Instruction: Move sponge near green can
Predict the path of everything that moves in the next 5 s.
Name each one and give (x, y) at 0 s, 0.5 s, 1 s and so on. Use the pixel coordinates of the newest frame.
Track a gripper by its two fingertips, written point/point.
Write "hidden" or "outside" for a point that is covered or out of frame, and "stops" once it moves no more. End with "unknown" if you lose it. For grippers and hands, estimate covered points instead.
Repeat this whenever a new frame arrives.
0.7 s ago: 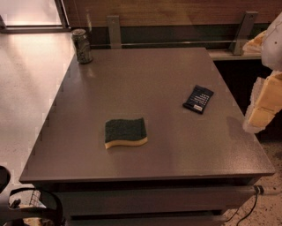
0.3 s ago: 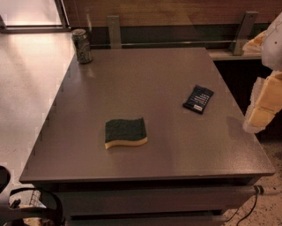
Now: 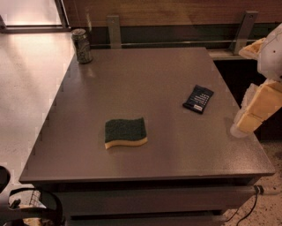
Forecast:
robot gripper: (236, 133)/(241, 53) (209, 144)/(223, 70) (191, 145)/(210, 75) (178, 142)/(199, 75) (169, 144)/(193, 79) (154, 156)/(178, 91) (147, 161)/(170, 99) (142, 162)/(166, 102) (137, 161)/(159, 103) (132, 161)/(150, 106) (130, 160)/(142, 113)

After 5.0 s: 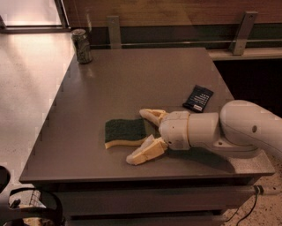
green and yellow sponge: (126, 133) (123, 135) (122, 133) (126, 121) (139, 95) (143, 74) (140, 63) (131, 57) (118, 53) (109, 54) (108, 54)
robot gripper: (130, 160)/(142, 113) (127, 153)/(137, 118) (127, 148)/(136, 120) (132, 133)/(141, 110) (144, 105)/(154, 86) (148, 82)/(158, 66) (143, 69)/(154, 55) (133, 62)/(144, 49) (119, 58)/(131, 45) (110, 59)/(122, 46) (109, 60)/(120, 47)

